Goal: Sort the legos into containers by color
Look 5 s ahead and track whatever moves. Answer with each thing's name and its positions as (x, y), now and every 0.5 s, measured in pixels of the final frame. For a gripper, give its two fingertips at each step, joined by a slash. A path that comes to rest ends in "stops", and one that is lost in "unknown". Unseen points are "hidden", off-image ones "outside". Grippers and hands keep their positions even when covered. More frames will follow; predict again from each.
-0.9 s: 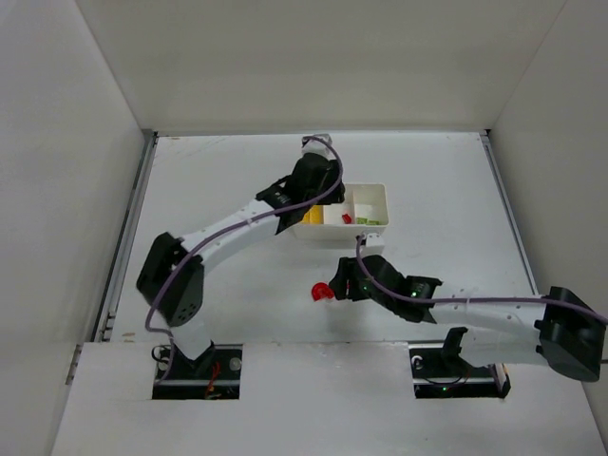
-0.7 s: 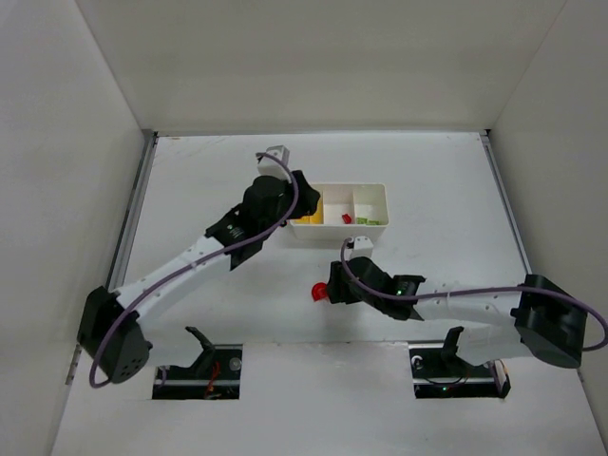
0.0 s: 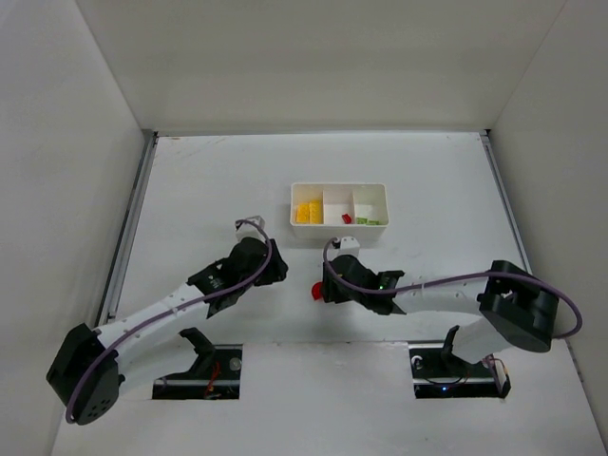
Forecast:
red arch-shaped lego: (320, 291) (319, 290) (319, 290) (319, 290) hidden hidden hidden hidden hidden hidden (333, 219)
robot's left gripper: (271, 268)/(286, 266) (288, 281)/(303, 281) (296, 289)/(315, 291) (299, 295)/(320, 298) (308, 289)/(331, 293) (311, 291)/(332, 295) (314, 286)/(335, 290) (321, 283)/(334, 286) (314, 220)/(328, 219) (331, 205)/(346, 205) (321, 189)/(347, 190)
robot's right gripper: (321, 289)/(330, 287) (323, 272)/(328, 271) (336, 206)/(341, 207) (334, 200)/(350, 200) (344, 240)/(362, 240) (350, 259)/(369, 260) (347, 263)/(366, 264) (348, 262)/(366, 263) (349, 263)/(367, 265) (346, 269)/(369, 271) (336, 286)/(356, 285)

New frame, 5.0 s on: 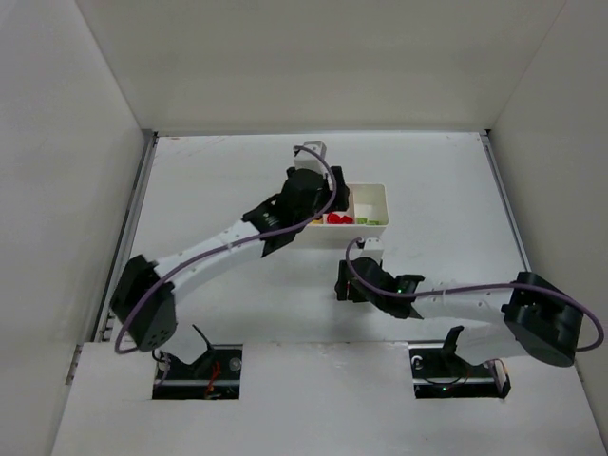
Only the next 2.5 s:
robot's left gripper: (321, 189)/(347, 190) (261, 224)/(296, 220) (243, 241)/(276, 233) (243, 251)/(275, 243) (236, 260)/(268, 252) (233, 255)/(266, 246)
robot's right gripper: (336, 286)/(356, 285) (338, 282)/(347, 281) (335, 222)/(345, 222) (330, 199)/(349, 200) (363, 202)/(395, 206) (412, 204)/(445, 214)

